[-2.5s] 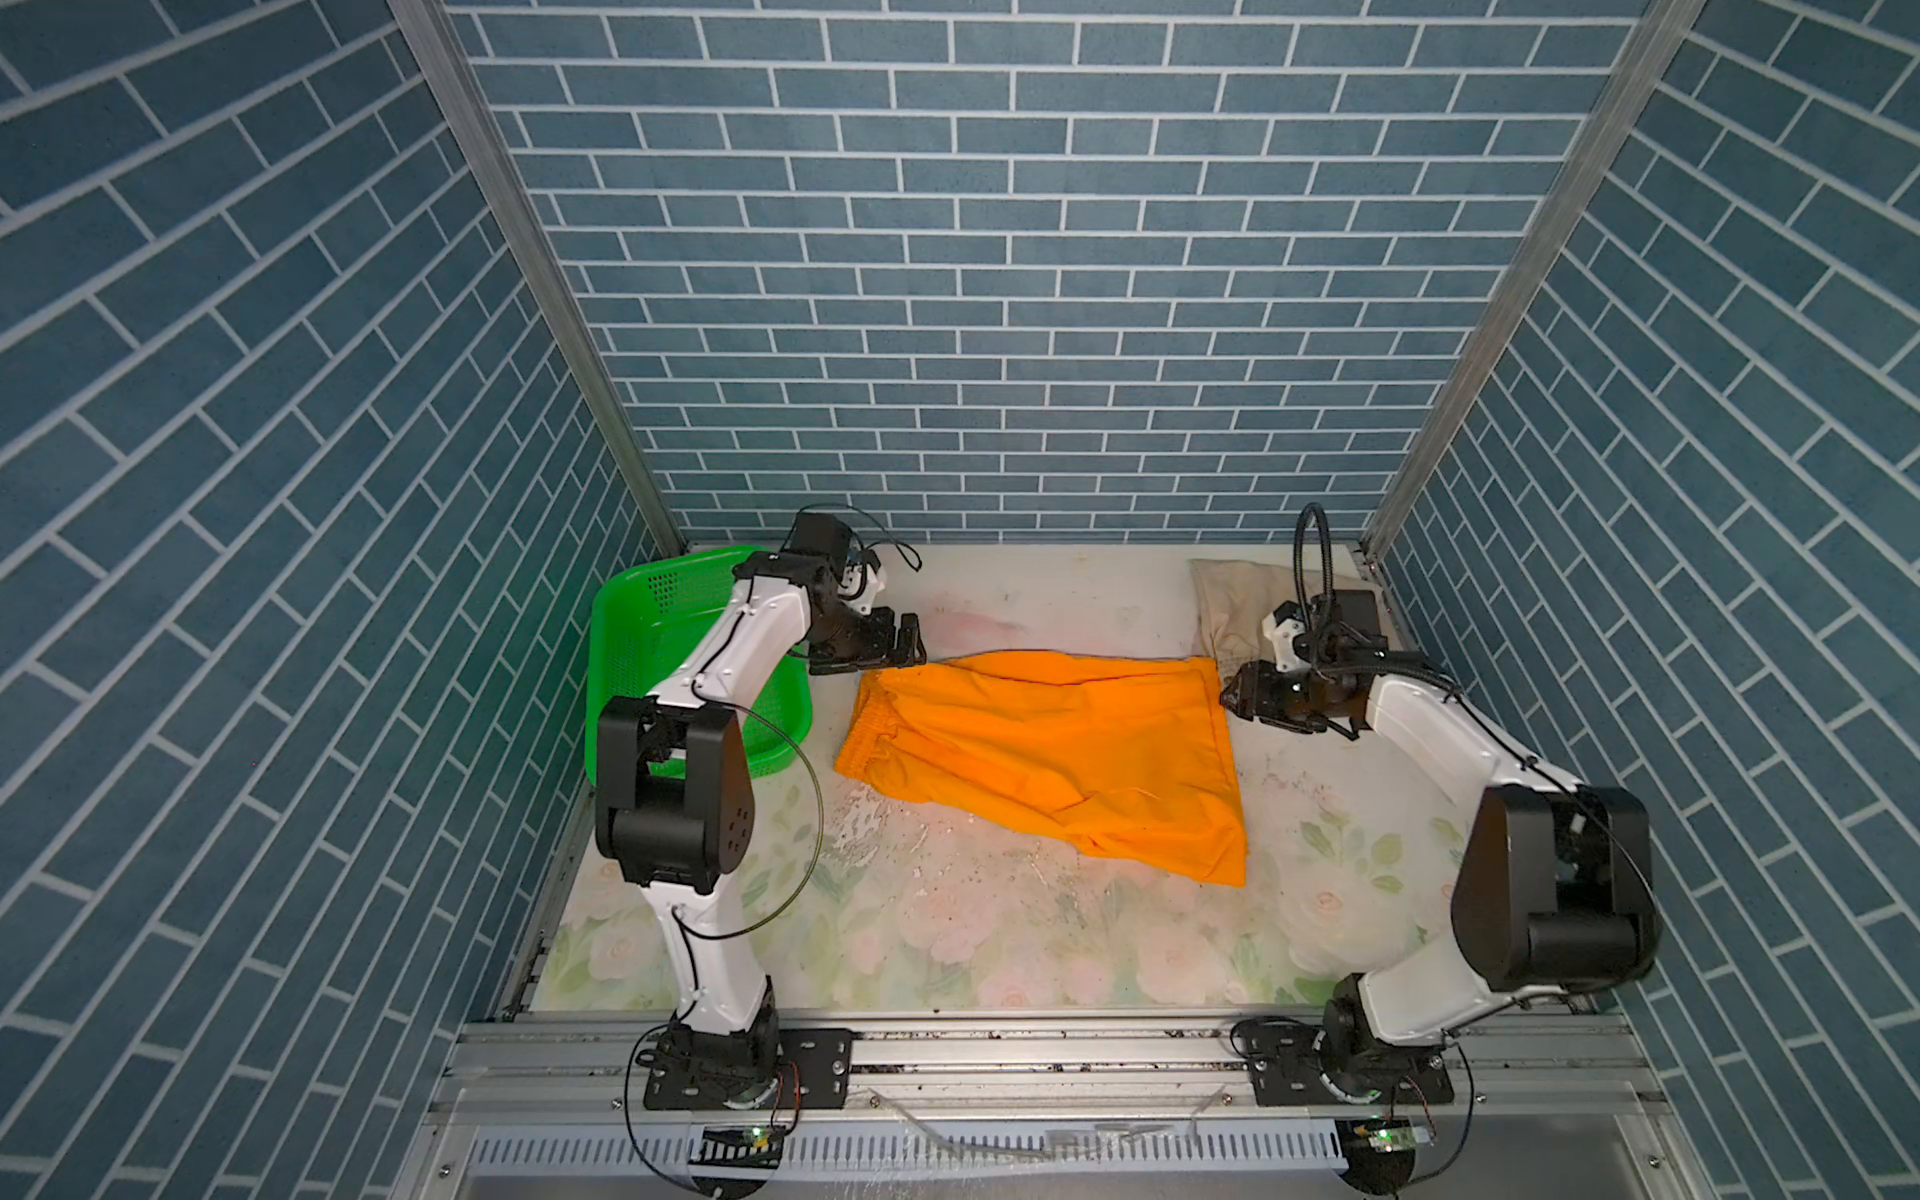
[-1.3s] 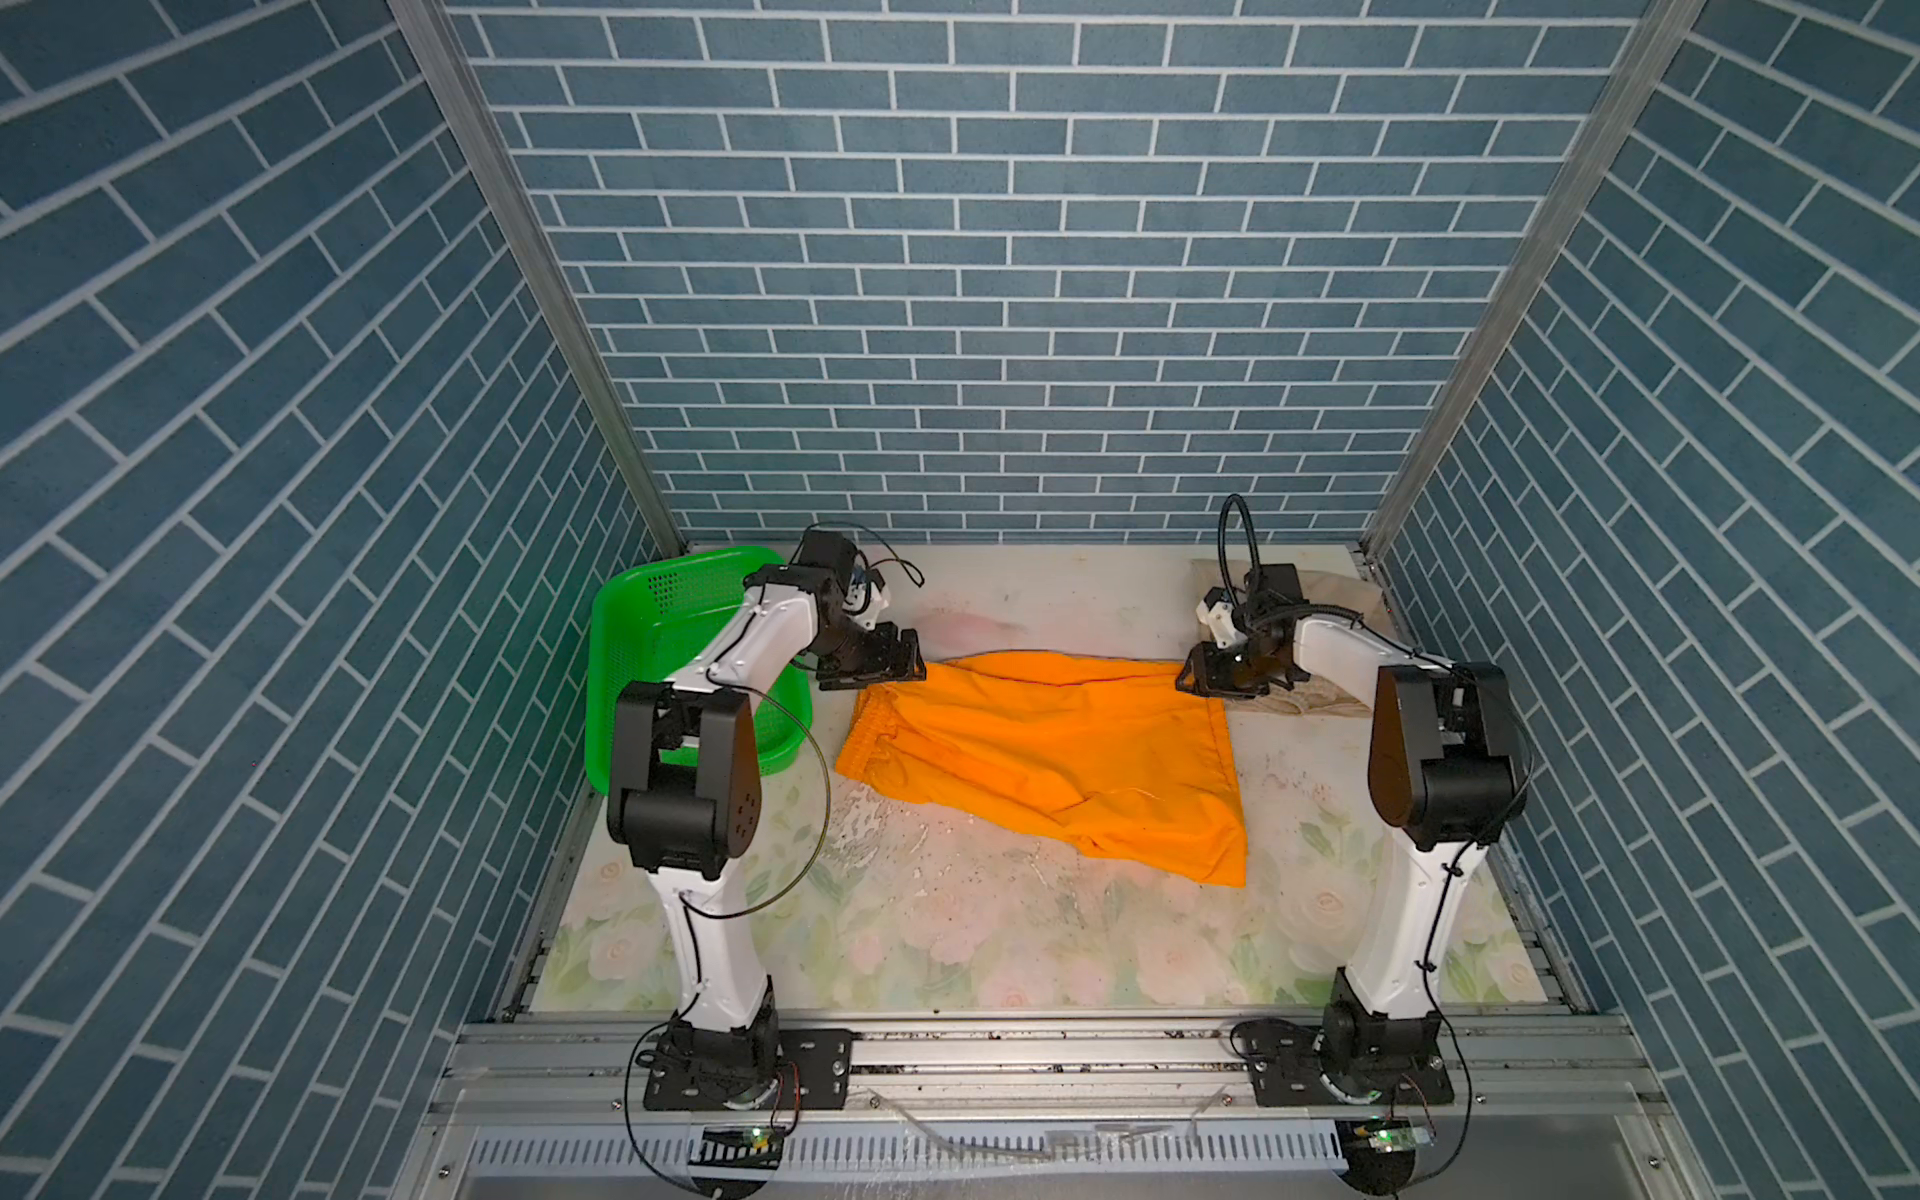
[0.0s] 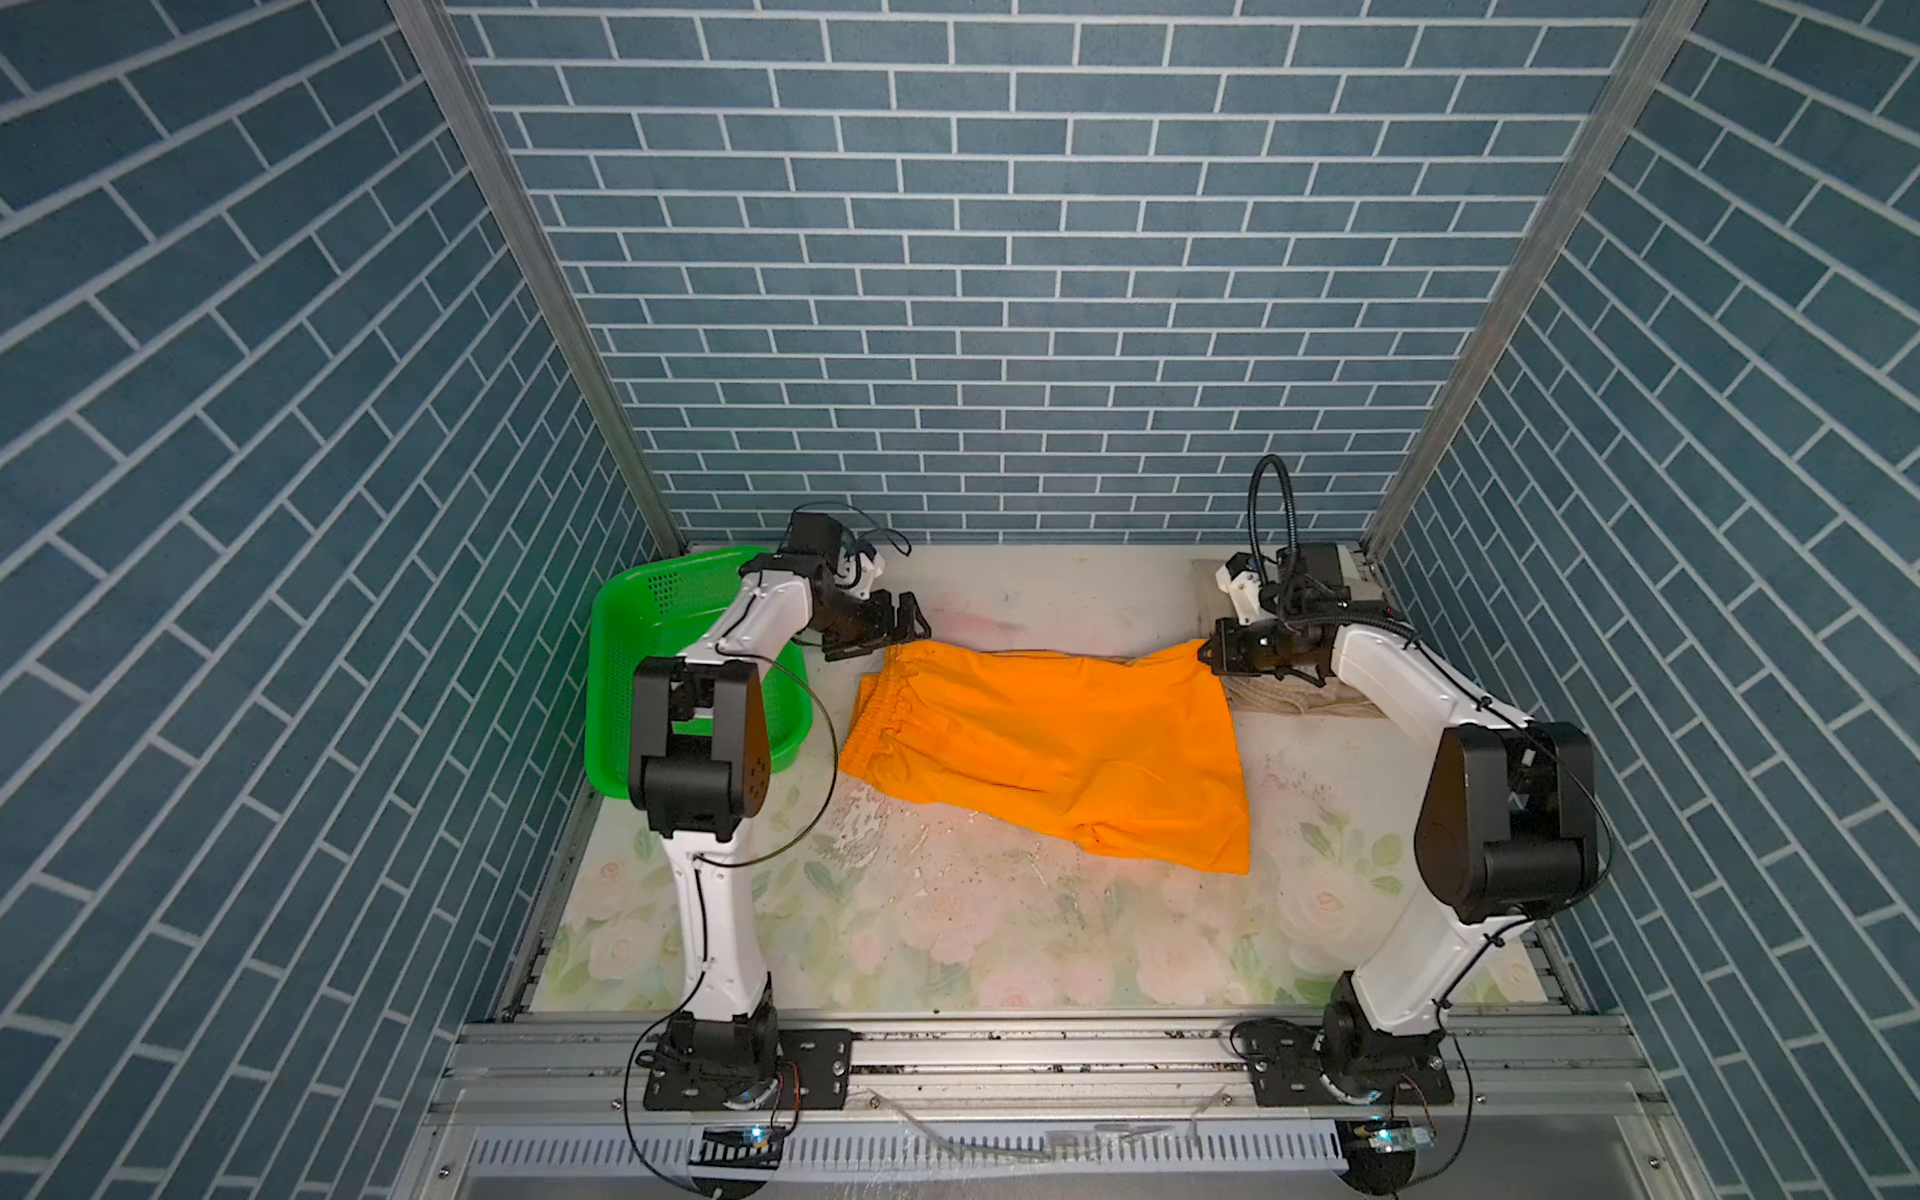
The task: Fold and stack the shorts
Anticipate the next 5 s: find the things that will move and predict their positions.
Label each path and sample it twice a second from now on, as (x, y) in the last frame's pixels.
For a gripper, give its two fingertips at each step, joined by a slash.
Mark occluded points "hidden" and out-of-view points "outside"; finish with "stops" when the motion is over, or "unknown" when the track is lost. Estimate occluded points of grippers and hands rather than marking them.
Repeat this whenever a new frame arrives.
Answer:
orange shorts: (1068, 744) (1071, 747) (1074, 739) (1071, 752) (1063, 763) (1059, 768) (1059, 768) (1059, 768) (1084, 774) (1071, 777) (1055, 780)
robot's left gripper: (874, 647)/(929, 632) (899, 654)/(916, 649) (863, 654)/(883, 652) (823, 718)/(849, 715) (806, 727)/(835, 724) (849, 865)/(907, 848) (874, 875)/(912, 851) (901, 871)/(904, 869) (899, 808)/(902, 807) (841, 782)/(843, 780) (836, 786)/(840, 783)
robot's right gripper: (1199, 655)/(1200, 655) (1201, 655)/(1202, 655) (1234, 645)/(1235, 645) (1254, 677)/(1255, 677) (1259, 686)/(1260, 686) (1237, 701)/(1238, 701) (1234, 705)/(1235, 705) (1239, 705)/(1240, 705) (1278, 704)/(1279, 704) (1235, 664)/(1236, 664) (1177, 657)/(1178, 657)

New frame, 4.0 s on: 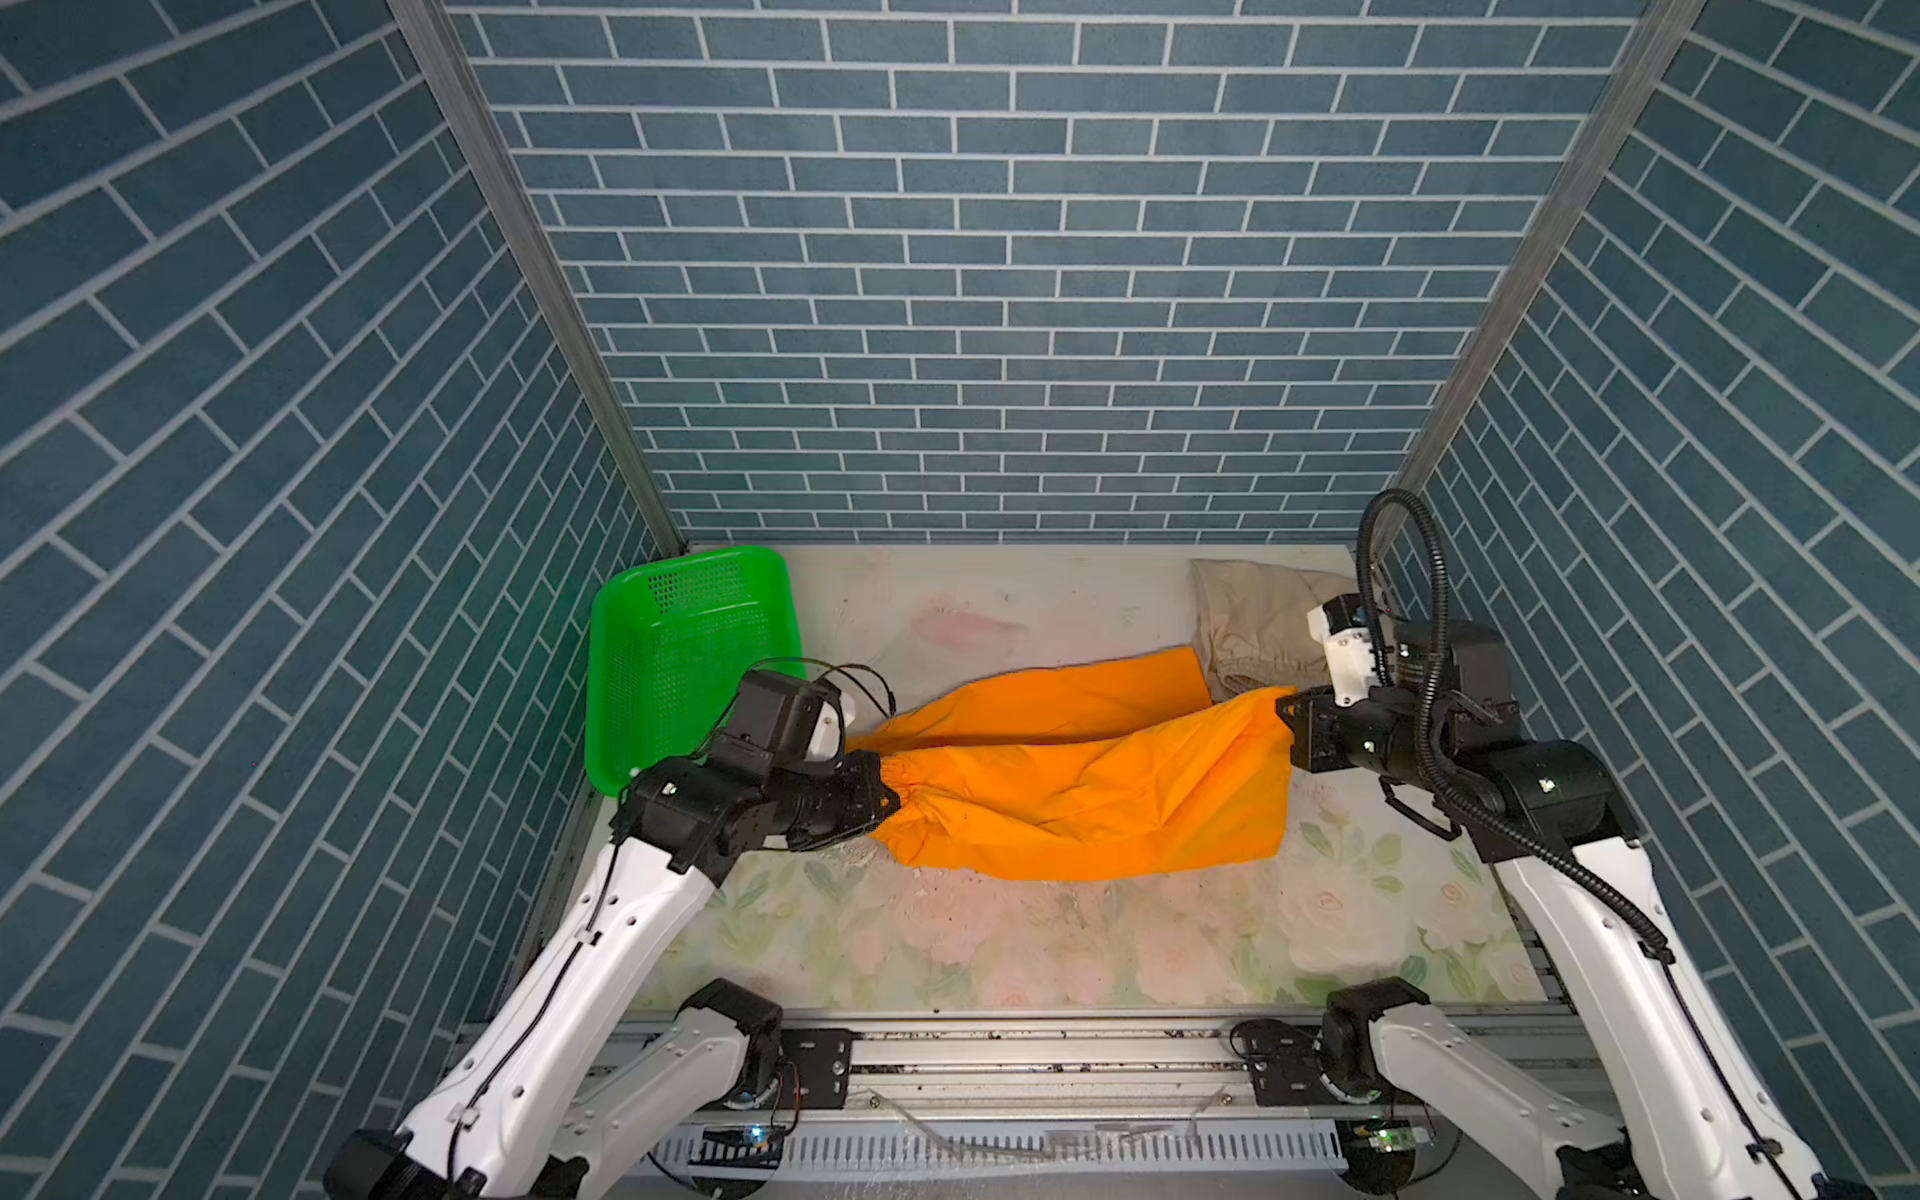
orange shorts: (1086, 774) (1070, 777) (1054, 780) (1041, 783) (1041, 783) (1046, 783) (1053, 783) (1053, 783) (1053, 783) (1053, 783) (1059, 766)
robot's left gripper: (895, 804)/(898, 803) (841, 782)/(844, 780) (833, 788)/(842, 781) (793, 738)/(854, 694) (897, 800)/(957, 775) (866, 754)/(924, 729) (875, 760)/(929, 733) (751, 691)/(831, 667) (641, 740)/(718, 687) (630, 755)/(697, 696) (664, 781)/(723, 722)
robot's right gripper: (1279, 705)/(1281, 705) (1230, 659)/(1231, 659) (1174, 661)/(1178, 660) (1185, 678)/(1229, 678) (1198, 799)/(1242, 810) (1225, 800)/(1227, 801) (1232, 787)/(1268, 800) (1114, 792)/(1156, 778) (888, 905)/(906, 839) (849, 891)/(856, 826) (870, 851)/(870, 848)

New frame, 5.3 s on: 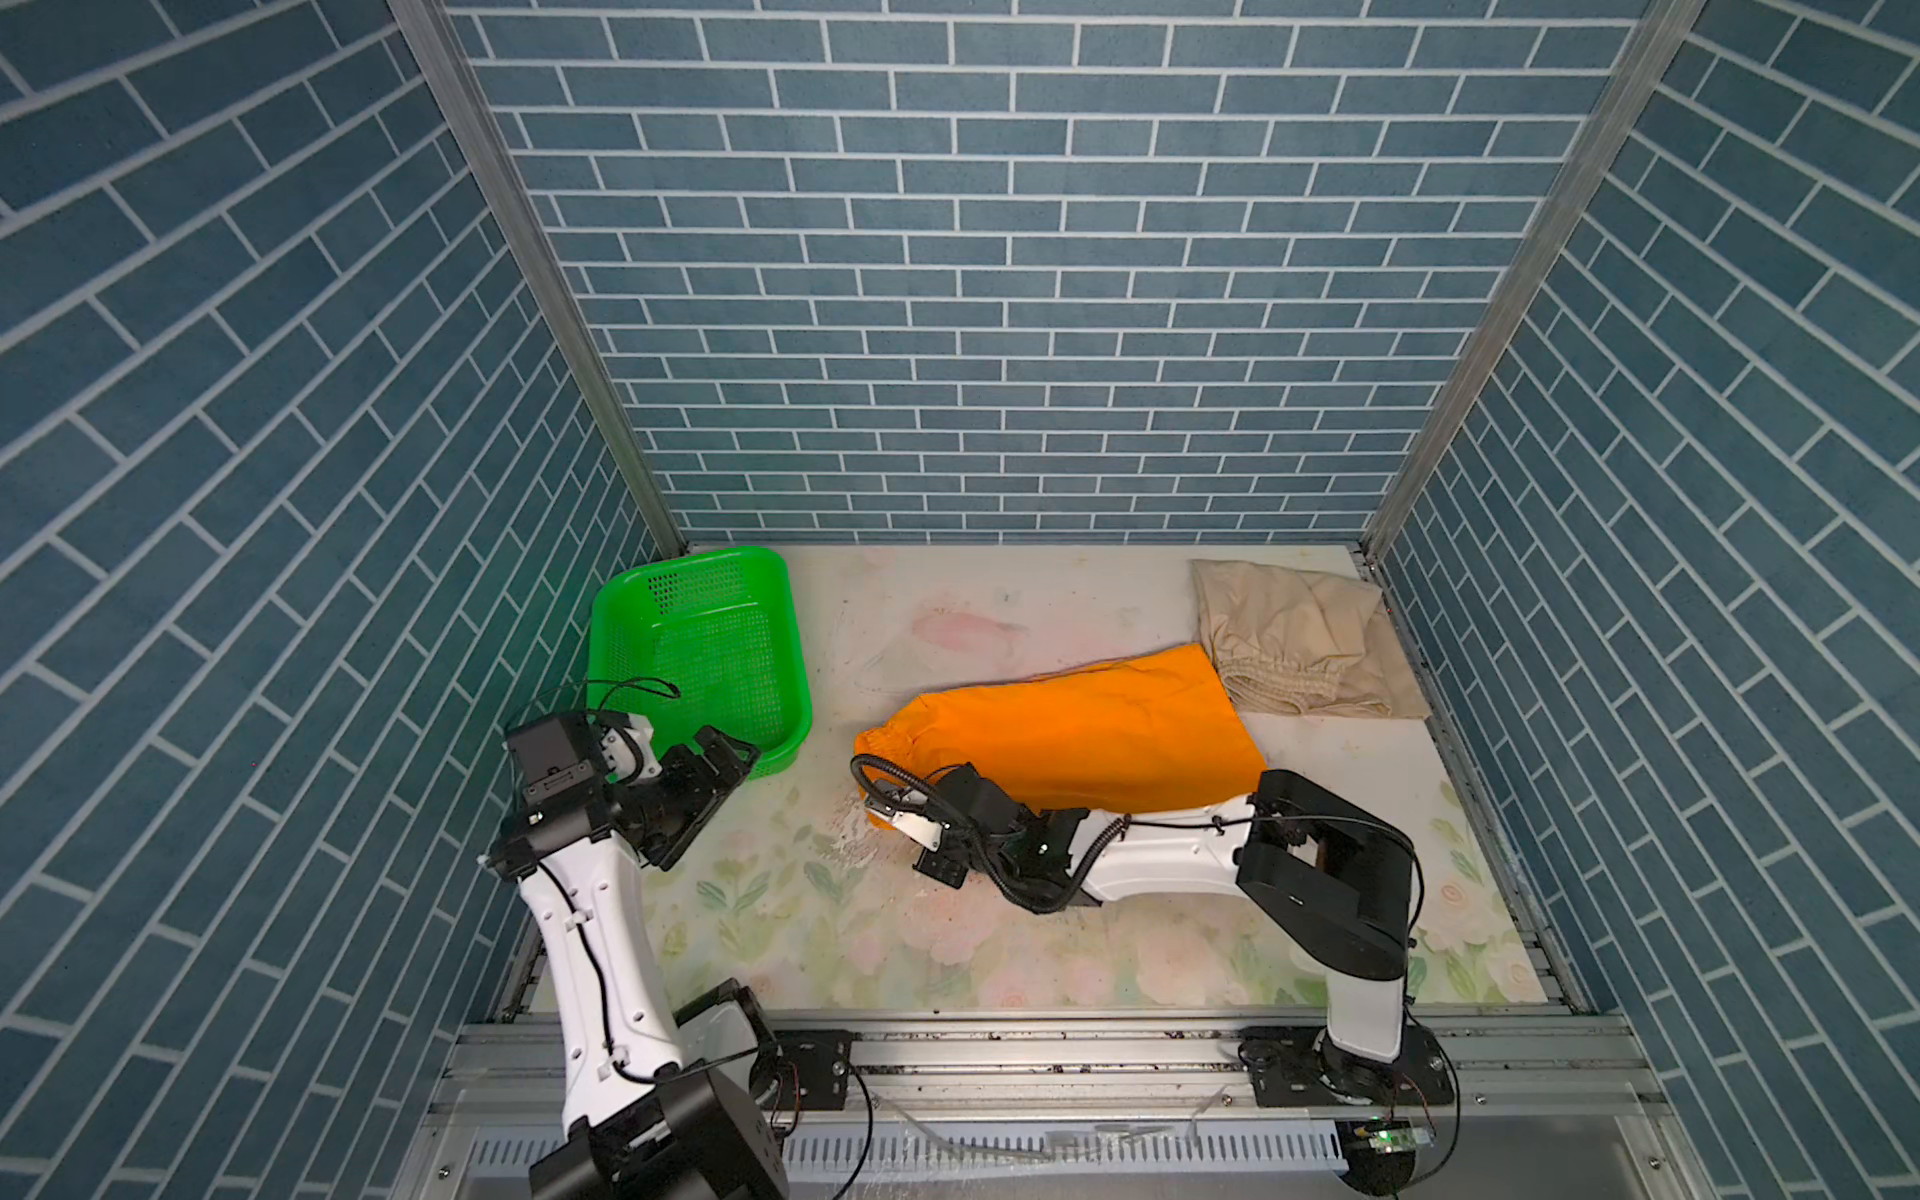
orange shorts: (1068, 744) (1068, 744) (1068, 744) (1065, 744) (996, 793) (983, 815) (1007, 818) (1031, 821) stops
robot's left gripper: (708, 811)/(758, 750) (819, 840)/(849, 778) (867, 821)/(896, 765) (877, 772)/(884, 764) (839, 756)/(844, 753) (850, 752)/(856, 748) (947, 710)/(953, 707) (1053, 738)/(1060, 736) (1044, 721)/(1123, 719) (911, 775)/(985, 761) (951, 739)/(1018, 732)
robot's right gripper: (902, 823)/(903, 820) (889, 823)/(890, 820) (883, 827)/(884, 824) (873, 822)/(874, 819) (918, 807)/(943, 759) (1085, 830)/(1107, 811) (1130, 865)/(1134, 863) (1121, 865)/(1134, 860) (1142, 836)/(1180, 825) (1133, 815)/(1179, 820) (1105, 828)/(1143, 844)

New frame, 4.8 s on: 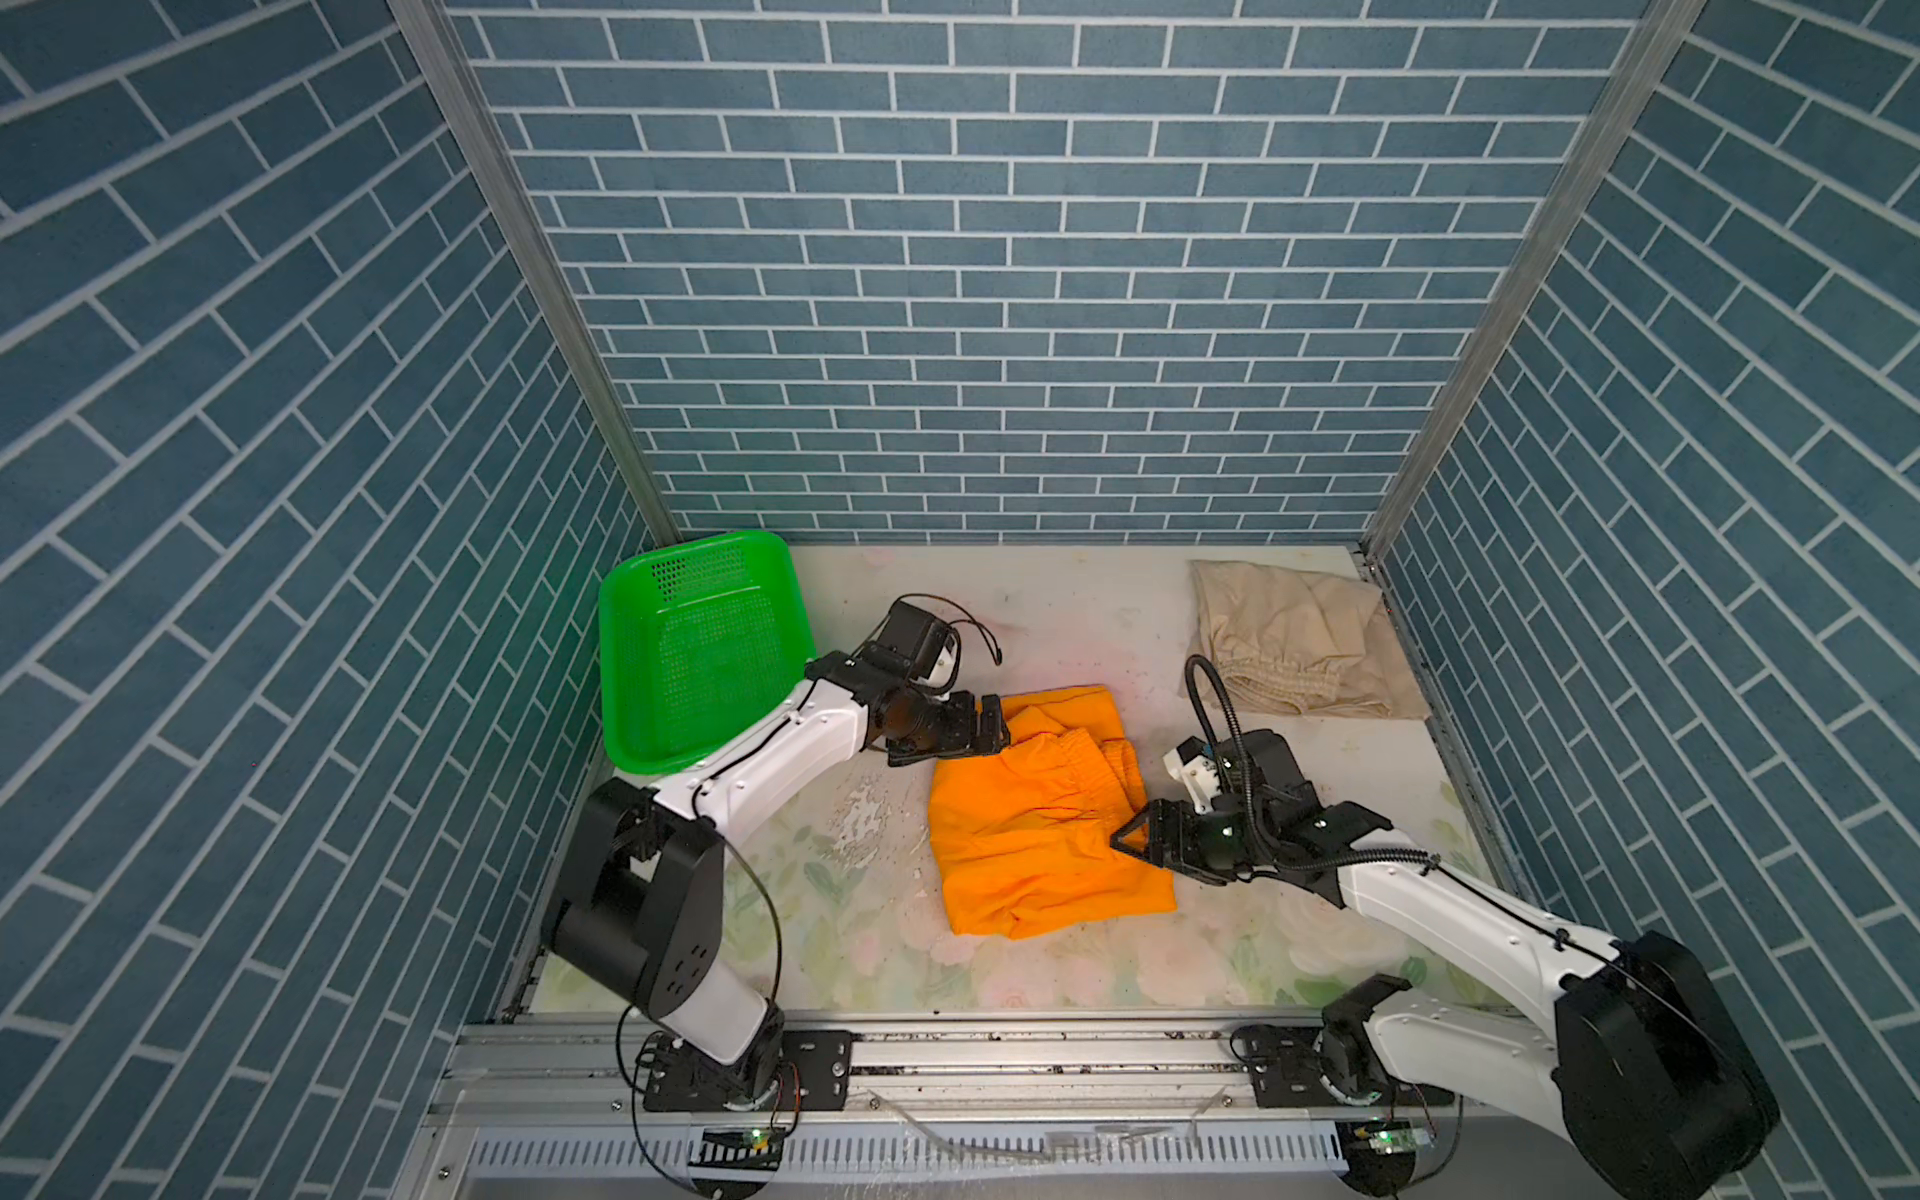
robot's left gripper: (940, 749)/(1008, 739) (989, 725)/(1051, 720) (1026, 728)/(1073, 734) (1013, 685)/(1069, 725) (1061, 697)/(1091, 730) (1057, 724)/(1084, 754) (1068, 724)/(1087, 748) (1078, 733)/(1094, 755) (1092, 732)/(1093, 734) (1122, 735)/(1123, 738) (1096, 666)/(1139, 707)
robot's right gripper: (1113, 840)/(1152, 855) (1107, 835)/(1129, 845) (1113, 816)/(1114, 817) (1113, 821)/(1115, 822) (1112, 822)/(1113, 822) (1112, 824)/(1114, 825) (1112, 825)/(1114, 826) (1113, 825)/(1115, 826) (1116, 827)/(1118, 828) (1130, 854)/(1132, 855) (1139, 836)/(1167, 842)

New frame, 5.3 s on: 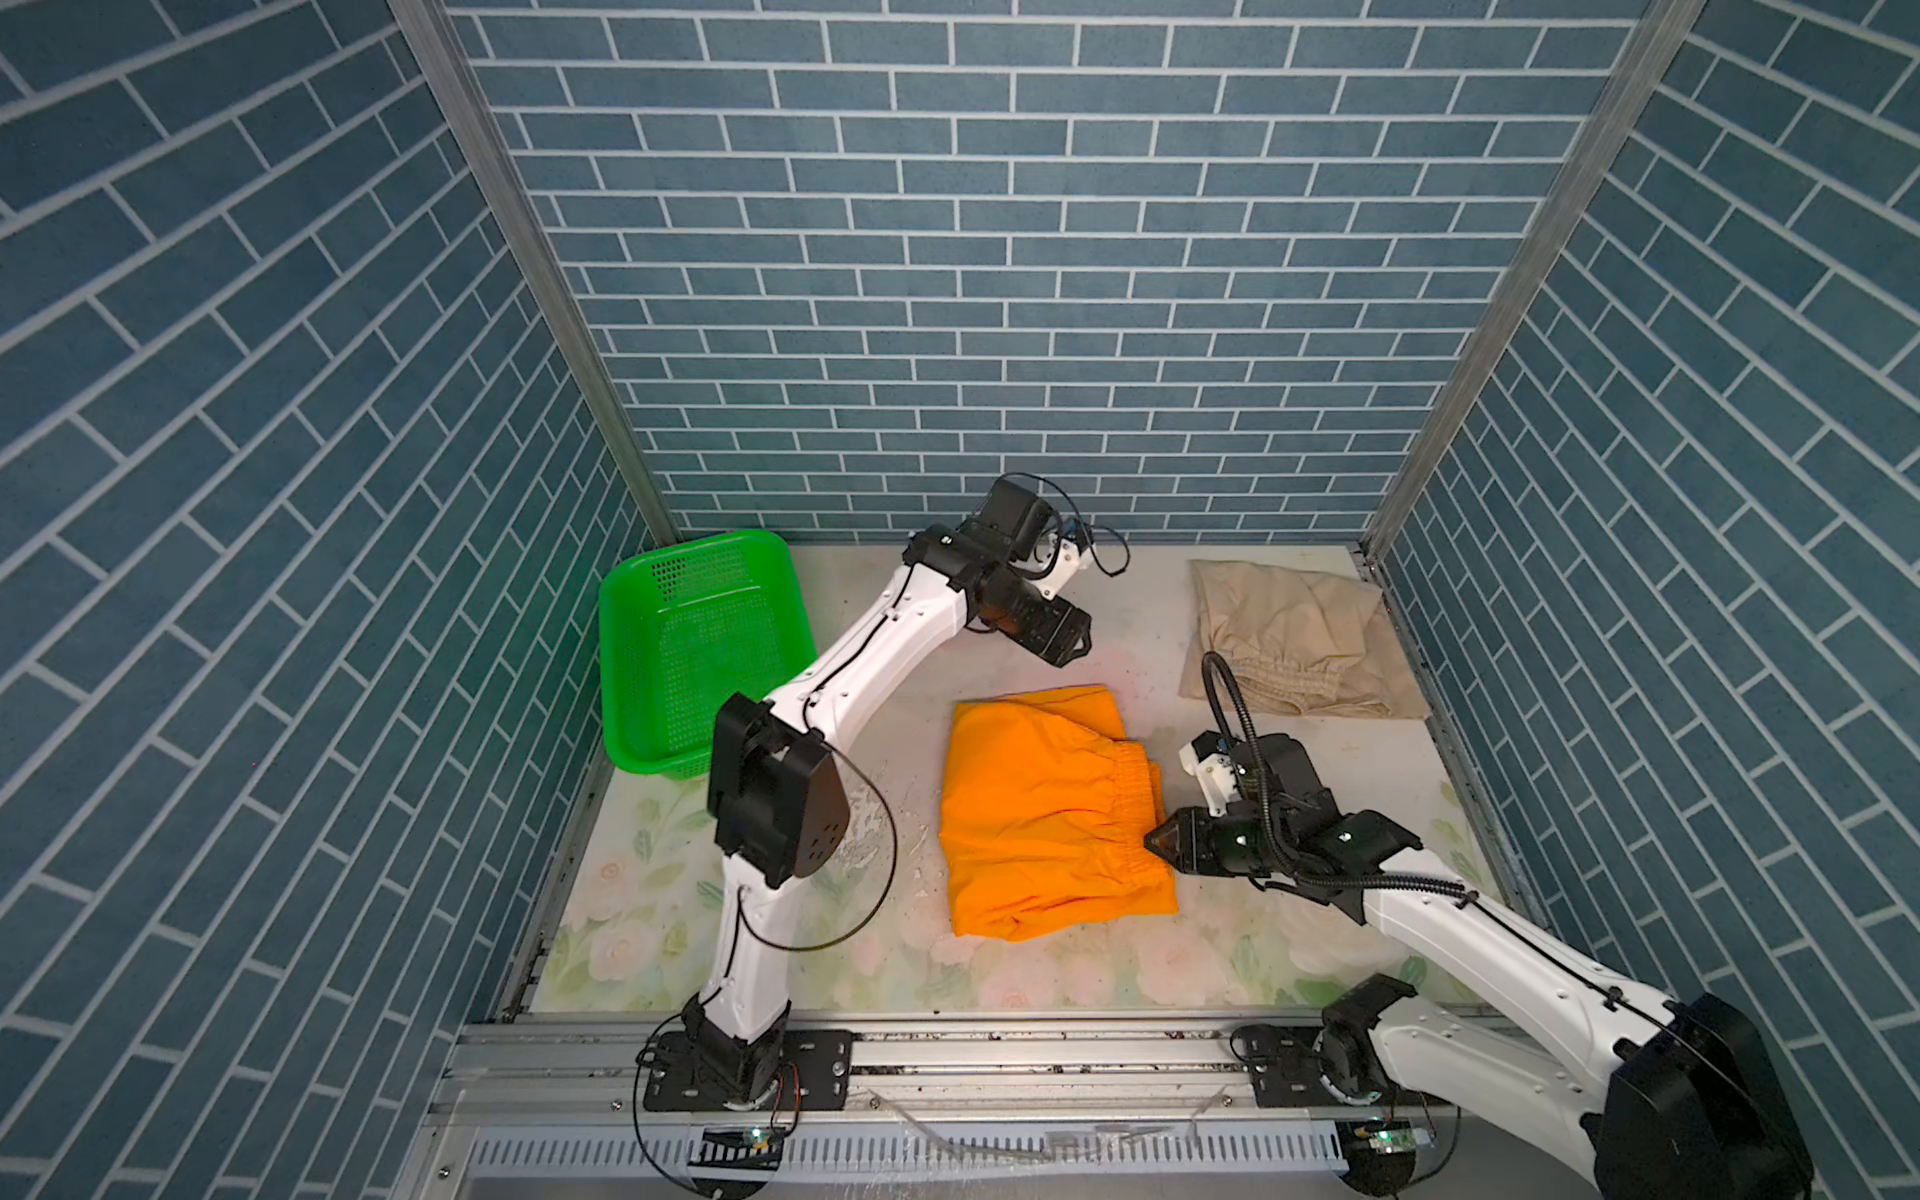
orange shorts: (1050, 813) (1052, 815) (1053, 814) (1053, 813) (1053, 813) (1053, 813) (1053, 813) (1053, 813) (1047, 811) (1042, 808) (1113, 759)
beige folded shorts: (1299, 639) (1299, 639) (1299, 639) (1299, 639) (1297, 665) (1300, 740) (1302, 762) stops
robot's left gripper: (1044, 624)/(1088, 651) (1097, 729)/(1114, 739) (1052, 665)/(1109, 693) (898, 743)/(970, 750) (886, 759)/(959, 759) (885, 763)/(957, 762) (899, 805)/(966, 799) (910, 807)/(974, 798) (929, 813)/(986, 803) (973, 823)/(975, 823) (1055, 732)/(1057, 732)
robot's right gripper: (1146, 842)/(1162, 844) (1149, 865)/(1161, 867) (1184, 748)/(1233, 756) (1272, 610)/(1312, 621) (1263, 676)/(1296, 685) (1274, 769)/(1312, 782) (1139, 811)/(1182, 817) (1131, 839)/(1175, 846) (1113, 819)/(1148, 825) (1103, 811)/(1105, 812) (1153, 716)/(1157, 717)

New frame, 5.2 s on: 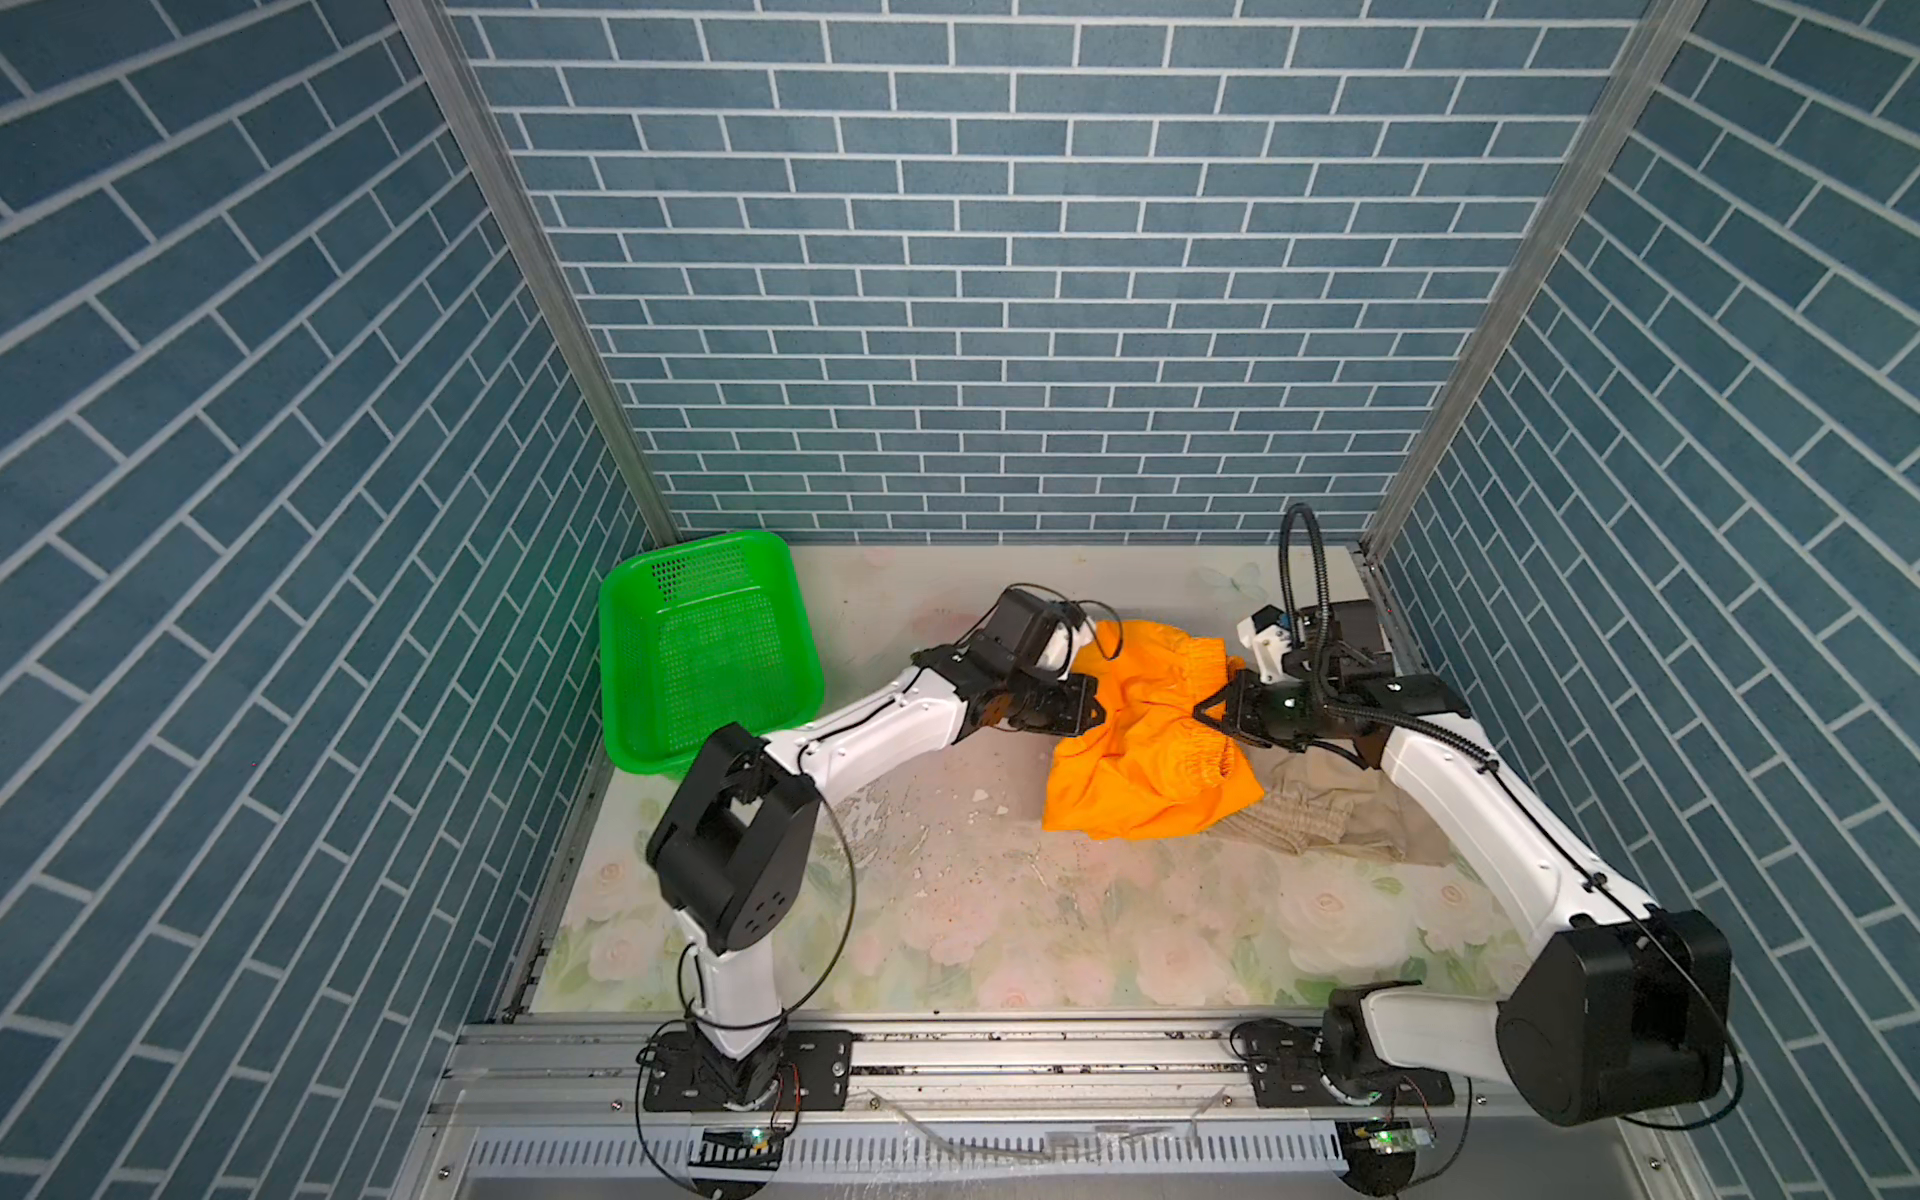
orange shorts: (1149, 735) (1261, 720) (1295, 740) (1299, 756) (1297, 756) (1292, 756) (1290, 704) (1292, 639) stops
beige folded shorts: (1302, 762) (1302, 762) (1302, 762) (1302, 762) (1302, 762) (1302, 762) (1297, 710) (1293, 645) stops
robot's left gripper: (1103, 716)/(1105, 717) (1197, 696)/(1200, 696) (1226, 713)/(1228, 714) (1172, 703)/(1227, 719) (1055, 643)/(1116, 651) (1007, 720)/(1069, 725) (975, 720)/(1036, 718) (913, 694)/(982, 693) (687, 741)/(772, 722) (696, 748)/(775, 733) (739, 712)/(814, 708)
robot's right gripper: (1200, 711)/(1204, 712) (1344, 727)/(1348, 731) (1380, 746)/(1384, 750) (1383, 741)/(1416, 778) (1300, 716)/(1352, 742) (1260, 790)/(1310, 814) (1257, 730)/(1306, 749) (1269, 650)/(1321, 662) (1328, 675)/(1399, 696) (1280, 729)/(1347, 739) (1274, 703)/(1345, 712)

